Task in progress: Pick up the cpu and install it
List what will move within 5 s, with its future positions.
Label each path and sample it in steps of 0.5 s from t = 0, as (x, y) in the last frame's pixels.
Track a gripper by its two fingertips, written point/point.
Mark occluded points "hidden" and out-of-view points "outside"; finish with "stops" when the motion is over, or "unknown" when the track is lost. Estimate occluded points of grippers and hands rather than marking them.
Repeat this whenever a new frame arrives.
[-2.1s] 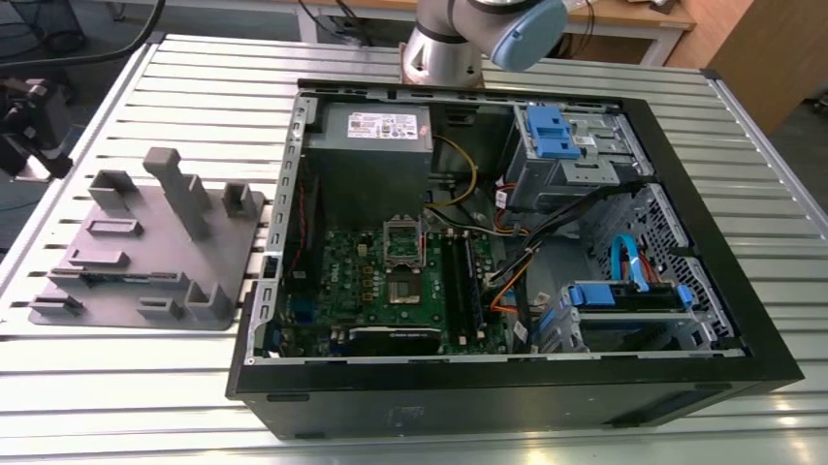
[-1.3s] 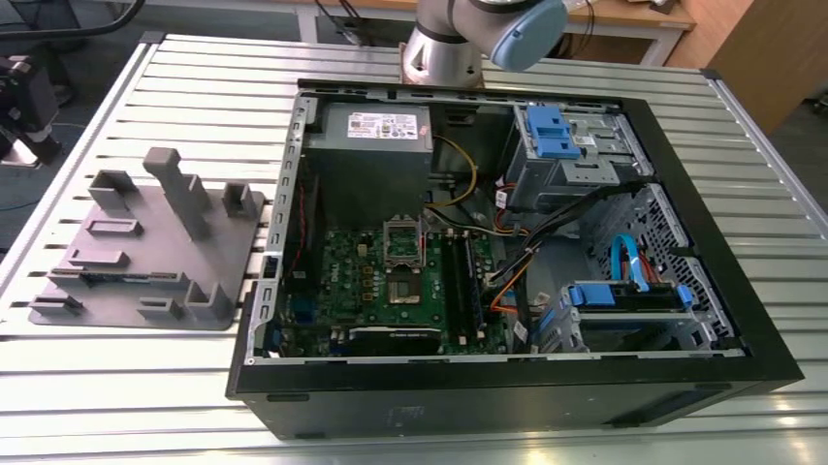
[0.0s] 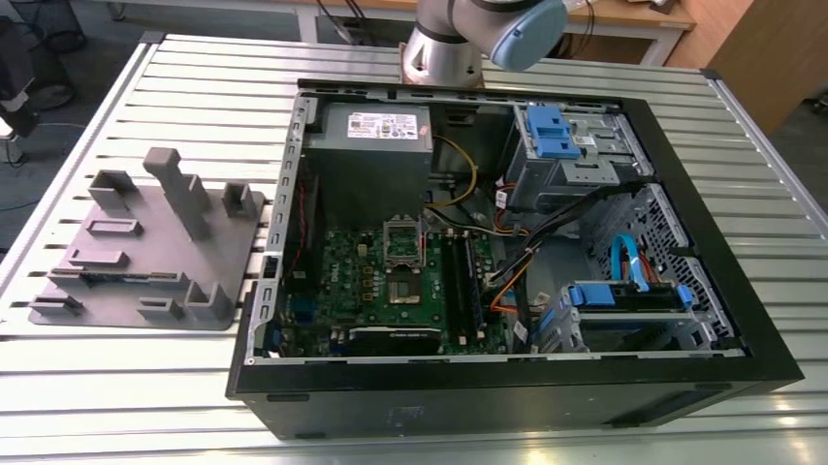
square silver CPU chip: (0, 129) hidden hidden hidden hidden hidden hidden (0, 99) stops
gripper: (30, 145)/outside (21, 134)/outside (10, 122)/outside (8, 115)/outside (12, 115)/outside (13, 115)/outside (22, 116)/outside (30, 116)/outside (34, 116)/outside stops

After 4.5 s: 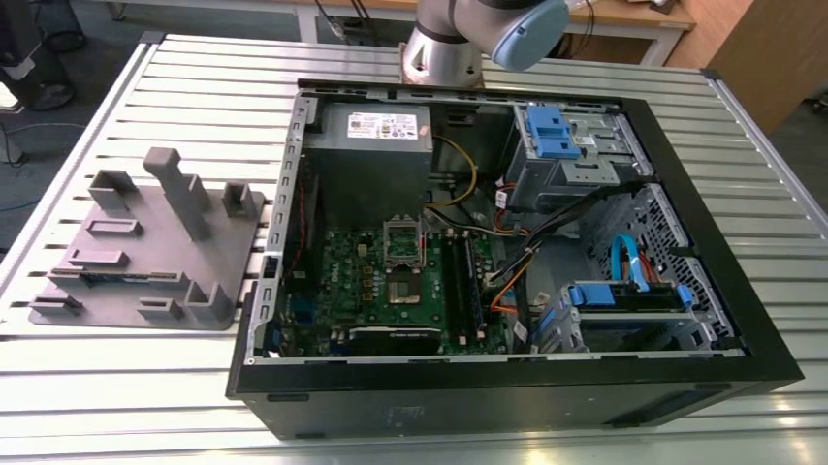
square silver CPU chip: (1, 98) (4, 97) (7, 97) (12, 97) (17, 97) (24, 97) (33, 98) (41, 98) (51, 99) (61, 99) (71, 100)
gripper: (35, 116)/outside (38, 116)/outside (42, 116)/outside (47, 116)/(2, 116) (53, 117)/(8, 116) (59, 117)/(14, 116) (66, 117)/(21, 116) (74, 117)/(29, 116) (83, 117)/(38, 116) (92, 117)/(48, 116) (102, 117)/(58, 117)

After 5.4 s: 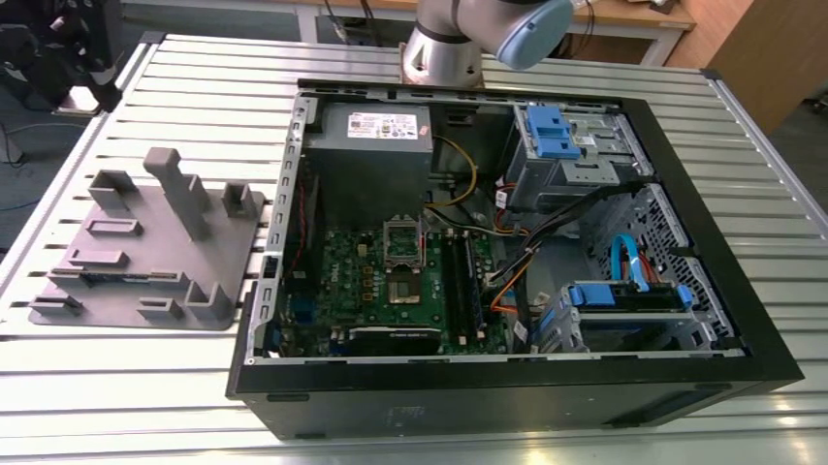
square silver CPU chip: (79, 101) (91, 102) (104, 103) (117, 104) (128, 104) (138, 105) (146, 106) (155, 106) (163, 107) (172, 107) (183, 109)
gripper: (111, 118)/(67, 117) (122, 118)/(78, 117) (135, 119)/(91, 118) (147, 119)/(103, 118) (158, 119)/(114, 119) (168, 120)/(124, 119) (176, 120)/(132, 119) (184, 121)/(140, 120) (192, 121)/(148, 120) (200, 121)/(157, 120) (210, 122)/(167, 121)

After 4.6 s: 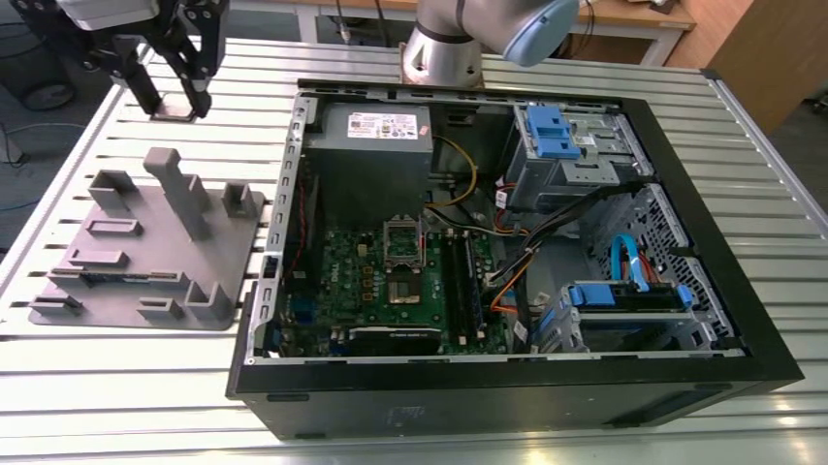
square silver CPU chip: (173, 107) (186, 109) (198, 110) (210, 111) (219, 113) (222, 114) (223, 114) (227, 118) (234, 123) (246, 126) (261, 128)
gripper: (202, 121)/(159, 121) (213, 122)/(169, 121) (226, 124)/(183, 123) (237, 125)/(195, 125) (246, 127)/(204, 126) (248, 127)/(206, 127) (249, 128)/(207, 127) (252, 131)/(210, 130) (260, 137)/(218, 135) (271, 140)/(230, 138) (286, 141)/(245, 139)

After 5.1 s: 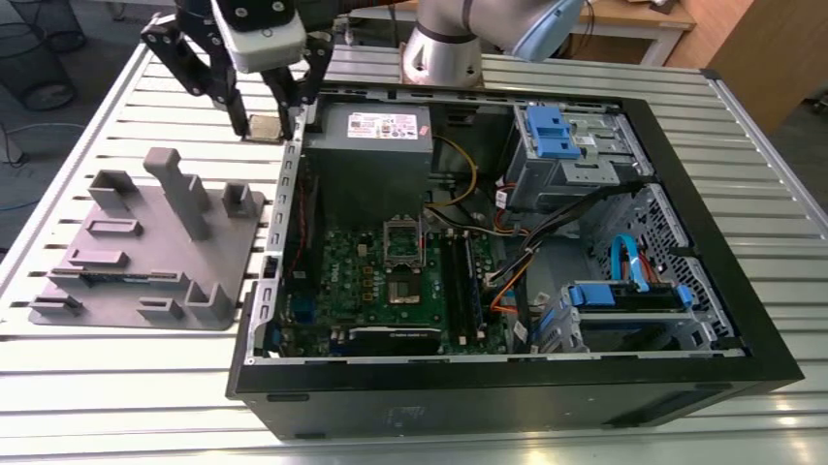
square silver CPU chip: (264, 128) (279, 130) (293, 133) (305, 135) (317, 137) (321, 140) (325, 142) (331, 145) (341, 146) (351, 148) (362, 150)
gripper: (289, 142)/(248, 140) (304, 144)/(263, 142) (319, 146)/(278, 143) (332, 148)/(292, 145) (341, 149)/(301, 147) (345, 151)/(305, 149) (349, 154)/(309, 152) (353, 156)/(314, 155) (363, 158)/(324, 156) (373, 159)/(334, 157) (383, 160)/(345, 158)

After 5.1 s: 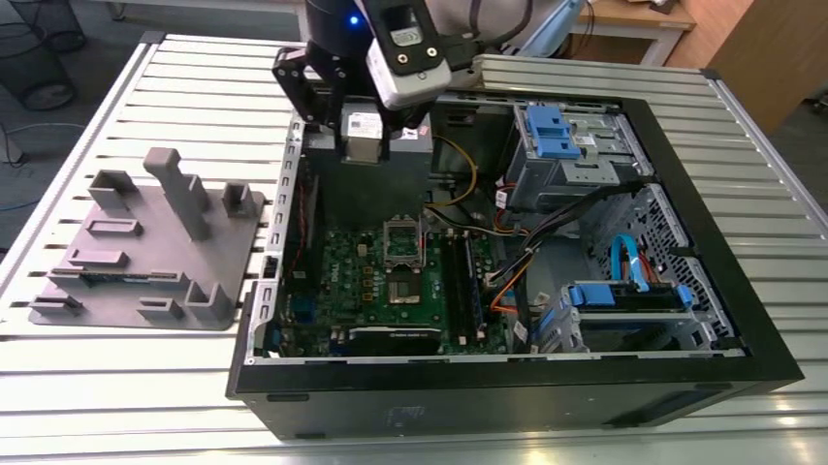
square silver CPU chip: (364, 150) (374, 151) (384, 152) (387, 156) (390, 159) (392, 164) (394, 169) (396, 175) (397, 180) stops
gripper: (386, 160)/(347, 158) (398, 161)/(360, 159) (407, 162)/(369, 161) (410, 164)/(373, 163) (413, 168)/(375, 167) (415, 173)/(378, 172) (417, 178)/(380, 177) (419, 184)/(382, 183) (421, 190)/(383, 189) stops

